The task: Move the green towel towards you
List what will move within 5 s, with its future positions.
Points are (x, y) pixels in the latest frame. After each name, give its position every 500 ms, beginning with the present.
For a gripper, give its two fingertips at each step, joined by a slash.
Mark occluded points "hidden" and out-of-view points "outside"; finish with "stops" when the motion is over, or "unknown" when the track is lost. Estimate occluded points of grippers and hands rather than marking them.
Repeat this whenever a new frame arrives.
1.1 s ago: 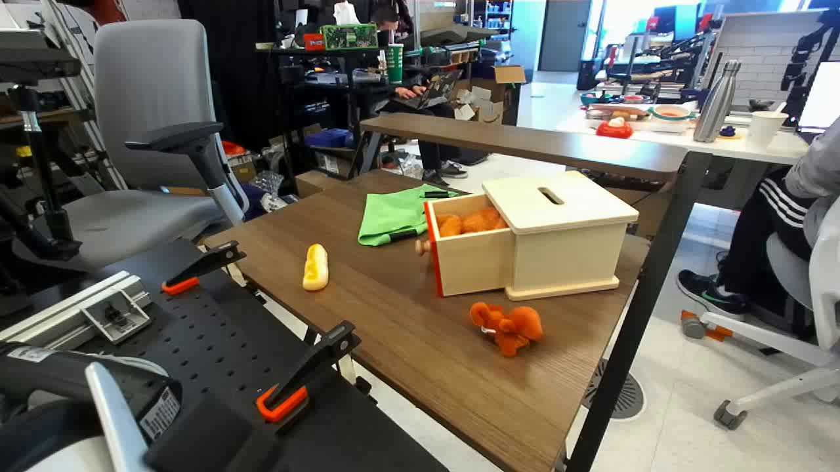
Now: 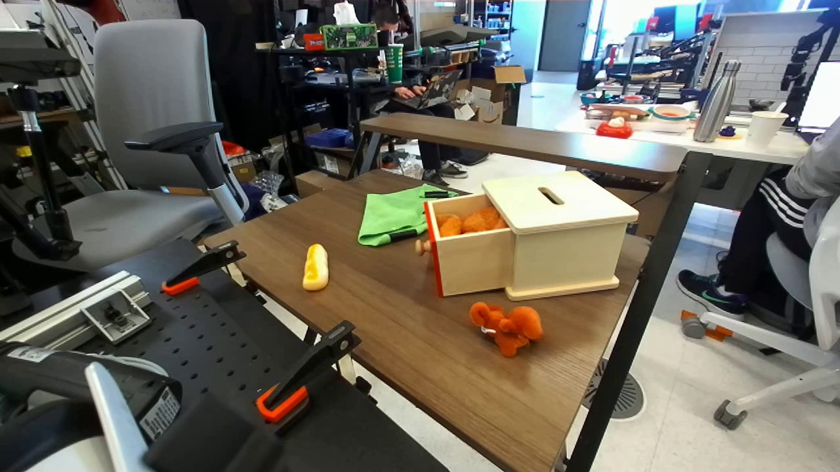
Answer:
green towel: (400, 214) (400, 214) (400, 214) (400, 214) (400, 214) (400, 214) (400, 214) (400, 214) (395, 216) (375, 223) (352, 231)
black marker with green cap: (396, 236) (396, 236) (396, 236) (396, 236) (396, 236) (396, 236) (396, 236) (396, 236) (391, 238) (371, 245) (346, 256)
black marker: (440, 194) (440, 194) (440, 194) (440, 194) (440, 194) (440, 194) (440, 194) (440, 194) (435, 195) (415, 201) (393, 210)
gripper: outside/(248, 12) (329, 58)/(302, 60) (371, 110)/(341, 105) (390, 152)/(361, 142) (398, 180)/(369, 166) (413, 195)/(385, 180) (417, 204)/(389, 191) (418, 217)/(391, 203) (415, 221)/(388, 208) (391, 233)/(364, 220) (365, 248)/(336, 237)

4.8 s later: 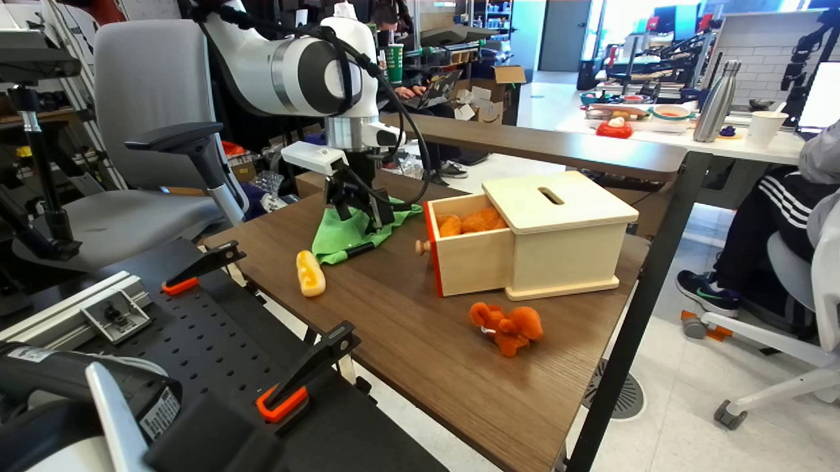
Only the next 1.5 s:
green towel: (358, 228) (342, 236) (328, 242) (328, 241)
yellow toy bread roll: (310, 274) (301, 286) (294, 296) (294, 296)
black marker with green cap: (353, 252) (335, 262) (320, 271) (320, 271)
black marker: (399, 207) (383, 214) (369, 220) (369, 216)
gripper: (374, 243)/(347, 231) (351, 255)/(320, 245) (343, 258)/(311, 249) (344, 221)/(314, 215)

